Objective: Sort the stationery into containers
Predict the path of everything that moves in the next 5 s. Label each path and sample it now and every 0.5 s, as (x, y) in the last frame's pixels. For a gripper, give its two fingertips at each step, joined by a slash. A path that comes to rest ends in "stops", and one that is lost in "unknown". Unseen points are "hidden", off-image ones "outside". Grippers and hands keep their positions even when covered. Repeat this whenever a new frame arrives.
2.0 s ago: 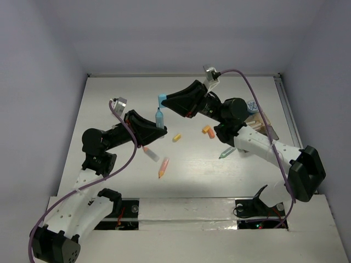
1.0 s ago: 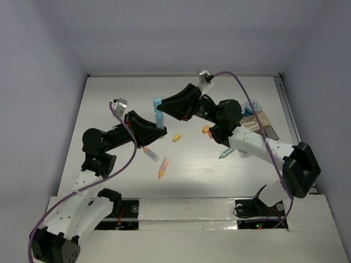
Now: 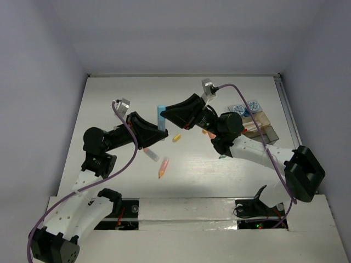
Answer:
blue highlighter body: (162, 125) (166, 127) (190, 123) (223, 118) (251, 132) (254, 138) (254, 139) hidden (254, 139) stops
blue cap: (161, 112) (168, 112) (195, 111) (229, 109) hidden hidden hidden hidden (263, 136) stops
grey highlighter with orange tip: (151, 153) (151, 153) (151, 153) (151, 153) (151, 153) (151, 153) (151, 153) (151, 153) (151, 153) (151, 153) (154, 144)
left gripper: (168, 135)/(167, 130) (170, 136)/(170, 132) (167, 140)/(162, 132) (161, 146)/(150, 132) (160, 151)/(146, 137) (159, 151)/(145, 137) (157, 147)/(141, 136) (146, 137)/(127, 132) (121, 123)/(100, 125) (122, 124)/(101, 127) (134, 128)/(113, 130)
right gripper: (160, 114)/(165, 108) (166, 115)/(171, 110) (192, 114)/(196, 109) (227, 112)/(228, 107) (257, 131)/(256, 126) (258, 132)/(264, 124) (236, 124)/(252, 116) (184, 125)/(192, 133) (137, 136)/(150, 154) (136, 145)/(149, 159) (149, 143)/(153, 145)

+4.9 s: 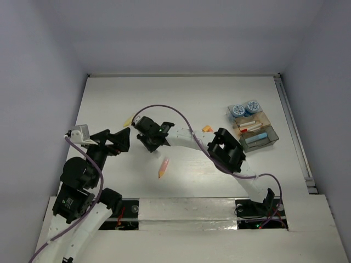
grey highlighter with orange tip: (152, 150) (159, 111) (155, 118) (155, 121) (154, 121) (154, 124) (156, 129) (156, 133) stops
left gripper: (130, 128)/(109, 130) (153, 132)/(133, 127) (160, 130)/(142, 123) (159, 128)/(150, 124) (159, 128)/(156, 125) (159, 131)/(156, 128) (161, 136)/(159, 133) (161, 140)/(159, 137) stops
right gripper: (148, 149)/(152, 152) (155, 111)/(160, 108) (151, 117)/(155, 114) (150, 119)/(155, 116) (150, 120)/(156, 119) (158, 122)/(169, 131) (191, 121)/(201, 130) (208, 140)/(215, 139) (205, 139)/(213, 139) (198, 151)/(205, 149) (188, 160)/(196, 157)

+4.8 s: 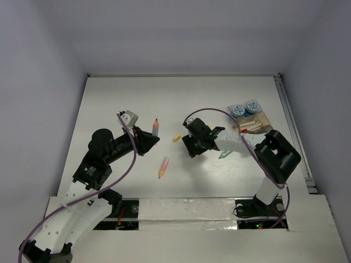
dark orange cap: hidden hidden hidden hidden hidden hidden (191, 143) hidden (162, 106) (158, 107) (156, 108)
right gripper: (191, 158)/(198, 155) (184, 164)/(193, 161) (181, 167)/(191, 163) (182, 162)/(192, 159) (183, 155)/(191, 153) (184, 150)/(191, 148) (186, 146)/(193, 145) (187, 137)/(193, 136) (166, 113)/(171, 112) (154, 105)/(158, 102) (152, 106)/(156, 104)

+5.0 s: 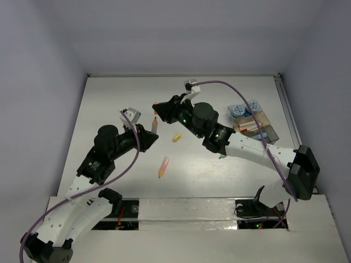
grey highlighter with orange tip: (154, 130) (153, 129) (152, 129) (153, 130) (155, 133) (156, 135) (176, 115) (234, 122) (253, 135) (256, 142) (258, 144)
dark orange cap: (156, 108) (154, 112) (152, 115) (154, 117) (156, 121) (157, 122) (179, 104) hidden hidden hidden hidden
left gripper: (159, 136)/(157, 134) (158, 136)/(156, 133) (156, 135)/(155, 132) (159, 136)/(157, 134) (160, 140)/(158, 137) (160, 142)/(159, 139) (160, 134)/(148, 128) (160, 141)/(144, 132) (158, 143)/(142, 134) (158, 143)/(141, 133) (156, 141)/(139, 132)
right gripper: (152, 106)/(156, 104) (150, 110)/(154, 108) (148, 113)/(152, 111) (150, 115)/(155, 113) (152, 118)/(157, 116) (154, 120)/(159, 118) (176, 100)/(180, 99) (237, 115)/(241, 112) (257, 128)/(260, 129) (254, 127)/(268, 118) (240, 127)/(257, 112)

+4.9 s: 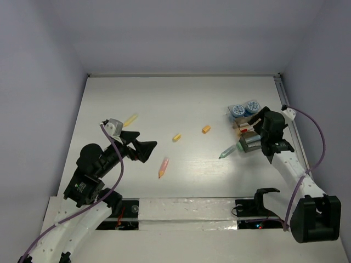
pink highlighter with orange tip: (163, 167) (163, 167) (163, 167) (165, 168) (167, 169) (169, 168) (167, 167) (167, 165) (168, 165) (169, 162) (171, 143)
left gripper: (157, 142)/(140, 133) (150, 136)/(133, 129) (143, 130)/(127, 126) (144, 130)/(127, 126) (144, 130)/(127, 126) (144, 130)/(127, 126) (144, 130)/(127, 126) (144, 130)/(127, 126) (144, 130)/(127, 127) (145, 131)/(128, 127) (153, 134)/(134, 128)
right gripper: (248, 123)/(266, 107) (207, 146)/(221, 135) (166, 169)/(175, 164) (158, 179)/(167, 173) (154, 180)/(163, 175) (164, 180)/(172, 175) (164, 175)/(173, 170) (159, 170)/(168, 165) (161, 169)/(167, 164) (165, 163)/(169, 160) (168, 145)/(173, 142)

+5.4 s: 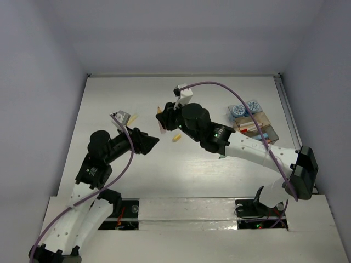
pink highlighter with orange tip: (161, 120) (150, 127) (146, 130) (145, 131) (146, 131) (145, 132) (146, 133) (146, 133) stops
light orange cap: hidden hidden (206, 129) (206, 129) (206, 129) (206, 129) (205, 129) (205, 130) (206, 130) (179, 110) (152, 108)
left gripper: (159, 139)/(139, 129) (157, 138)/(137, 128) (152, 137)/(147, 133) (152, 138)/(149, 135) (153, 138)/(151, 135) (153, 139)/(150, 136) (153, 139)/(151, 136) stops
right gripper: (156, 116)/(161, 113) (145, 123)/(150, 120) (140, 126)/(146, 123) (156, 129)/(170, 137) (196, 130)/(206, 132) (198, 133)/(207, 134) (198, 130)/(208, 132) (200, 130)/(208, 131) (201, 130)/(208, 131) (175, 107)/(180, 106) (148, 104)/(152, 102)

